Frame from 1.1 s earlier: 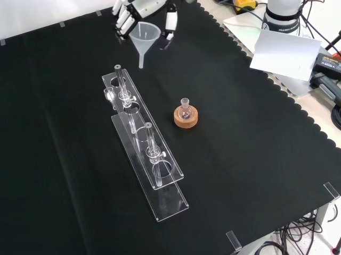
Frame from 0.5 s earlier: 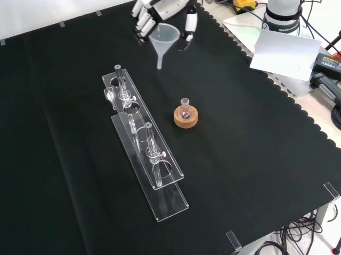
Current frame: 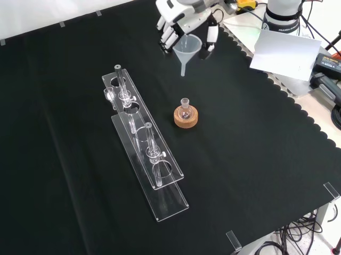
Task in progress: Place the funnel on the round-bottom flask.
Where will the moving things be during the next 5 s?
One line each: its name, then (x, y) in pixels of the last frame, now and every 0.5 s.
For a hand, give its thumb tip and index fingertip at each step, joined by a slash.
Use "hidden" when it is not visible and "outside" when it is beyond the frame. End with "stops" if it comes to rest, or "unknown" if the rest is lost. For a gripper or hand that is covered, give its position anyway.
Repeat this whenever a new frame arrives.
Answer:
translucent plastic funnel: (186, 50) (190, 61) (189, 64) (189, 72) (188, 78) (187, 78) (185, 79) (184, 81) (184, 84) (185, 87) (186, 90)
white five-fingered robot hand: (204, 57)/(167, 54) (206, 66)/(172, 65) (206, 69)/(171, 69) (205, 77)/(171, 77) (204, 83)/(170, 83) (203, 83)/(168, 83) (201, 84)/(166, 84) (199, 86)/(165, 86) (199, 89)/(165, 90) (200, 92)/(166, 94) (201, 95)/(168, 97)

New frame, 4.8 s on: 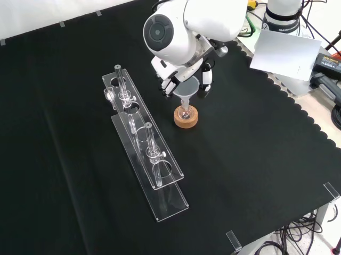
white five-fingered robot hand: (201, 95)/(168, 97) (201, 95)/(167, 97) (201, 95)/(167, 96) (201, 95)/(167, 96) (203, 93)/(169, 95) (203, 92)/(169, 95) (203, 92)/(166, 97) (204, 93)/(165, 98) (206, 92)/(163, 96) (208, 87)/(162, 89) (207, 76)/(159, 76)

